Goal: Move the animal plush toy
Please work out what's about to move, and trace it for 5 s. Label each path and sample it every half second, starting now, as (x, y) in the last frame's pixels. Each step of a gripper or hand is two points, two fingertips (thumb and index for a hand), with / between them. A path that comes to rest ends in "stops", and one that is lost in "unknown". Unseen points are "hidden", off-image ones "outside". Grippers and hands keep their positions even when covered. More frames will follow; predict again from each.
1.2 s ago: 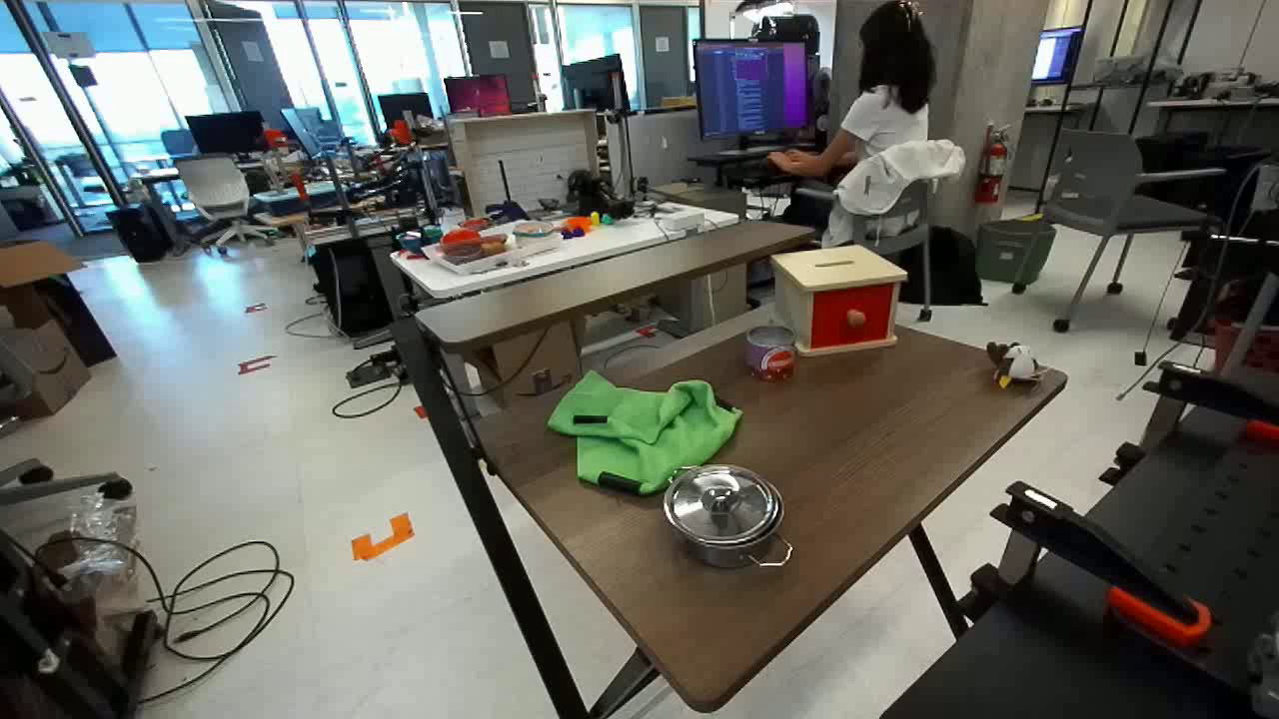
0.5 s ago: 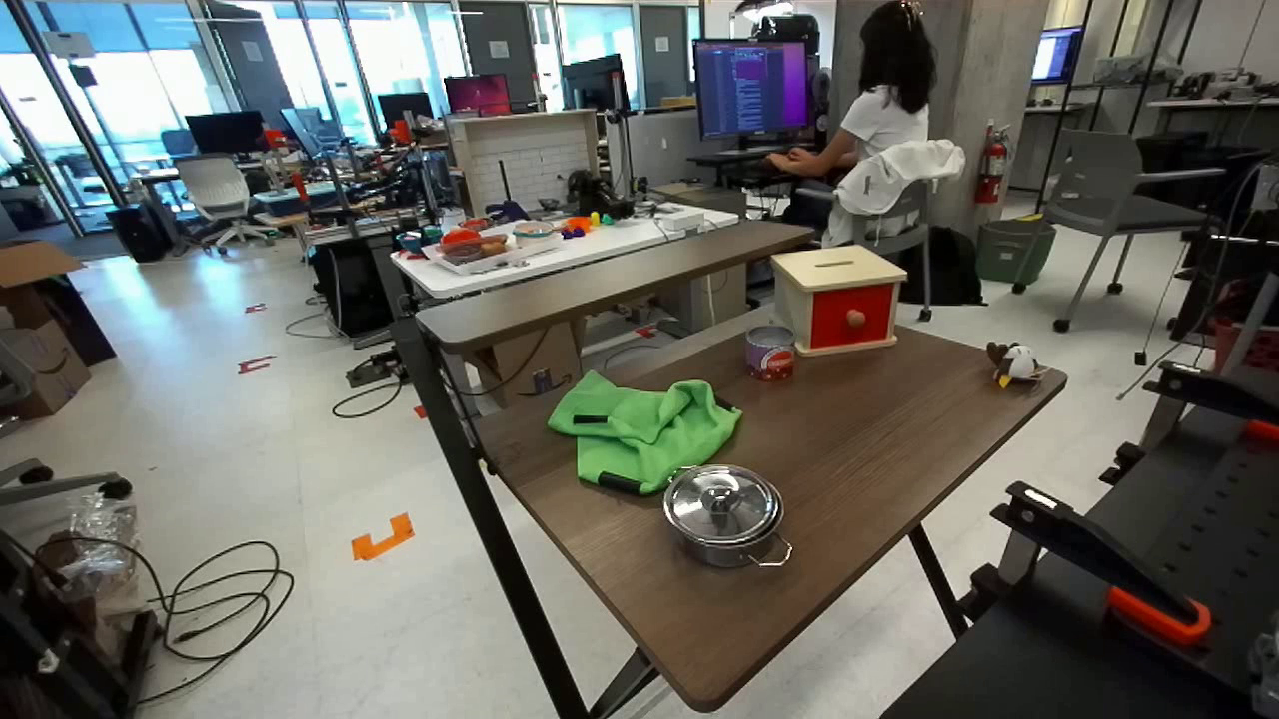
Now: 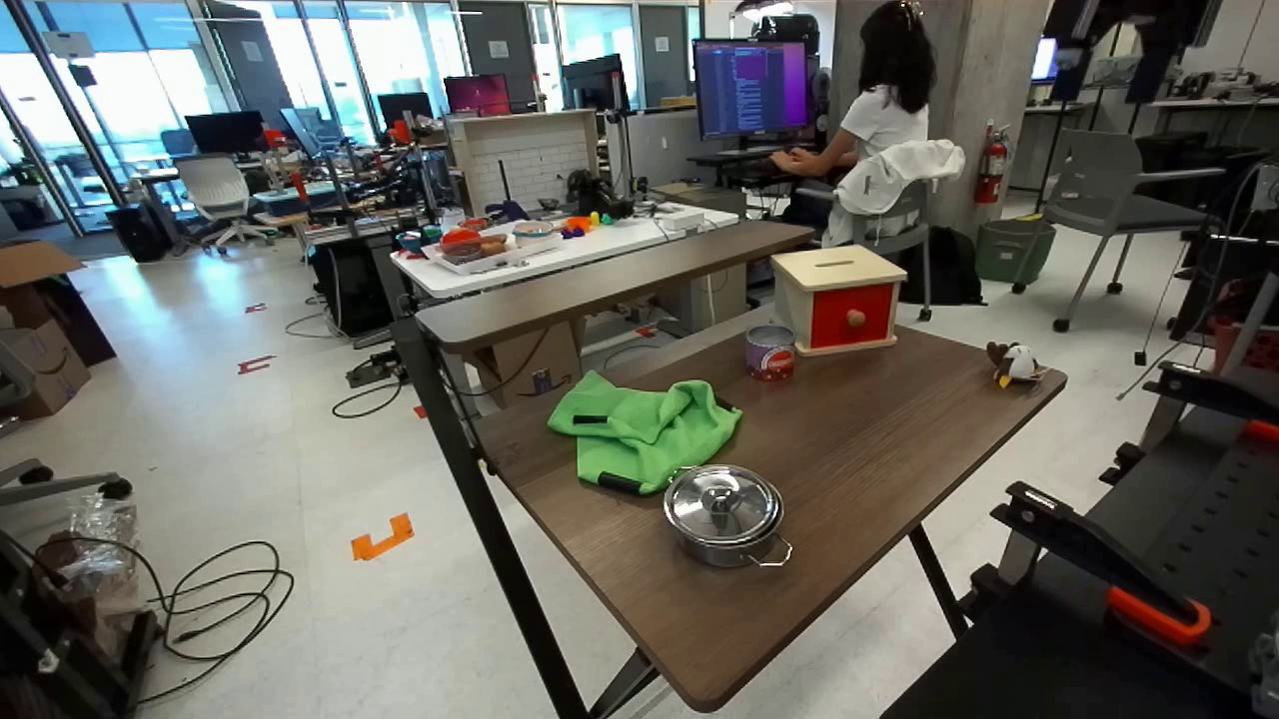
small brown and white plush animal: (1013, 364) (1013, 364) (1013, 364) (1013, 364) (1013, 364) (1013, 364) (1012, 364) (1007, 364) (1001, 364) (982, 366) (937, 372)
gripper: (1138, 103)/(1068, 103) (1098, 218)/(1032, 228) (1094, 285)/(1029, 299) (1103, 317)/(1039, 335) (1090, 333)/(1027, 351) (1070, 336)/(1009, 354) (1070, 337)/(1008, 354) (1066, 341)/(1006, 358) (1020, 365)/(988, 375) (1001, 374)/(992, 377) (944, 382)/(935, 384)

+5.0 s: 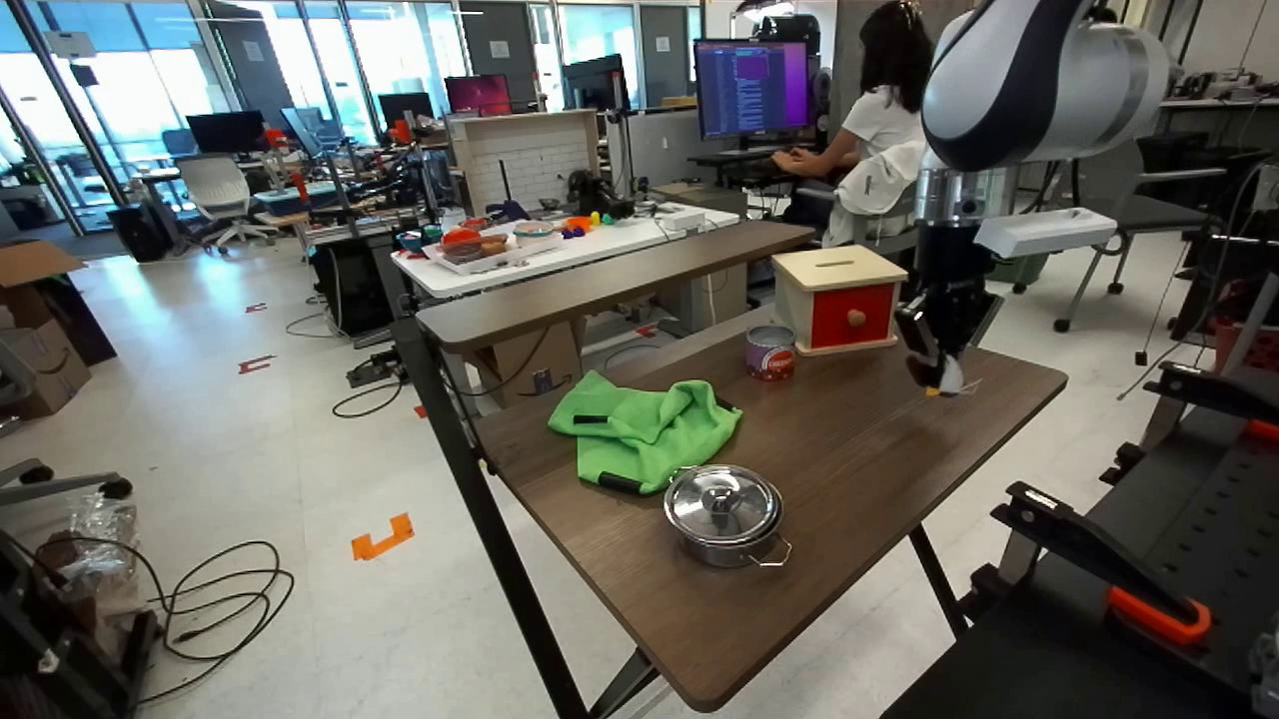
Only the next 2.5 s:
small brown and white plush animal: (937, 372) (832, 370) (740, 340) (706, 331) (707, 352) (707, 374)
human hand holding a controller: outside outside (1241, 84)/(1194, 117) (1209, 130)/(1171, 157) (1239, 119)/(1199, 143) (1269, 109)/(1227, 129)
gripper: (944, 382)/(935, 384) (840, 387)/(830, 389) (735, 341)/(724, 342) (711, 335)/(700, 335) (716, 350)/(696, 349) (734, 362)/(680, 364)

